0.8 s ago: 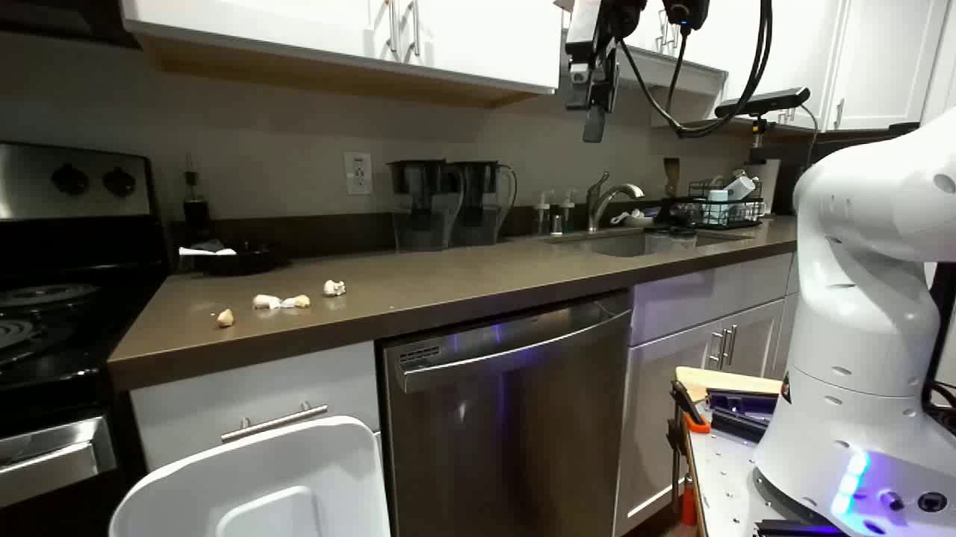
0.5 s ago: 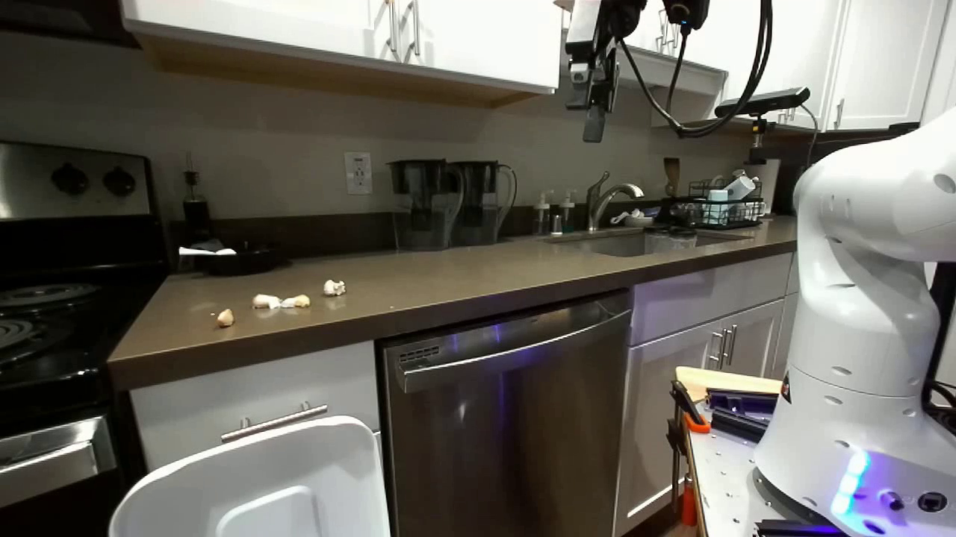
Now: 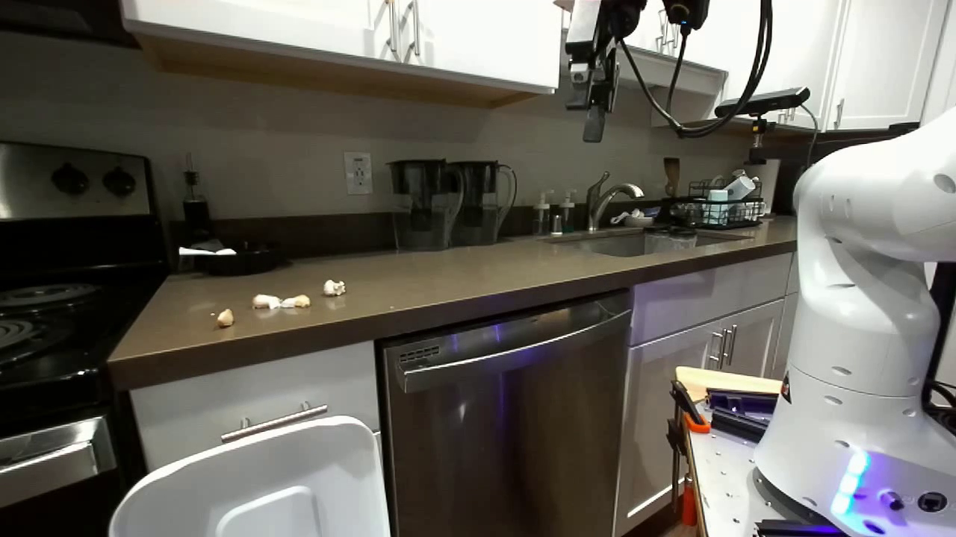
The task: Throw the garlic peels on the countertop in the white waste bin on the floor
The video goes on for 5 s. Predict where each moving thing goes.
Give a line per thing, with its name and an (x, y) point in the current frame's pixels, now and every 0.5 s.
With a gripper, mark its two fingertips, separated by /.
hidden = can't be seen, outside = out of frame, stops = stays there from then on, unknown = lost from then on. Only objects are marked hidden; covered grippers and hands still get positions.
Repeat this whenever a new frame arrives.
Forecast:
gripper: (592, 142)/(576, 113) (578, 145)/(559, 118) (512, 157)/(483, 140) (453, 166)/(420, 160) (438, 170)/(405, 166) (407, 203)/(371, 202) (366, 235)/(328, 240) (357, 249)/(320, 256) (350, 270)/(317, 278) (342, 290)/(326, 295) (340, 286)/(333, 288)

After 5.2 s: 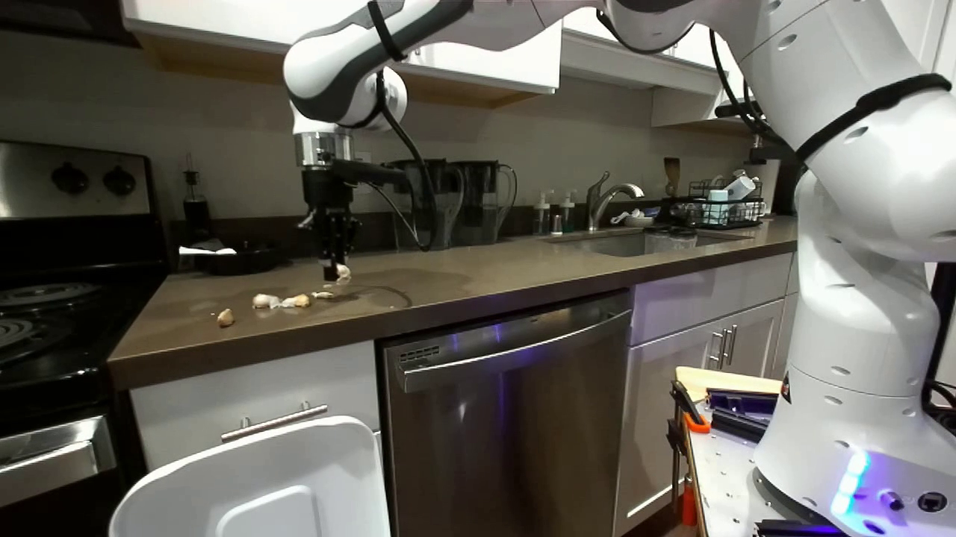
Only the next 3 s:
garlic peel clump: (339, 274) (328, 277) (315, 291) (302, 306) (291, 319) hidden hidden
gripper: (340, 279)/(333, 281) (327, 281)/(320, 283) (306, 305)/(298, 308) (293, 318)/(285, 321) (285, 327)/(277, 331) (287, 317)/(263, 329) (291, 303)/(251, 321)

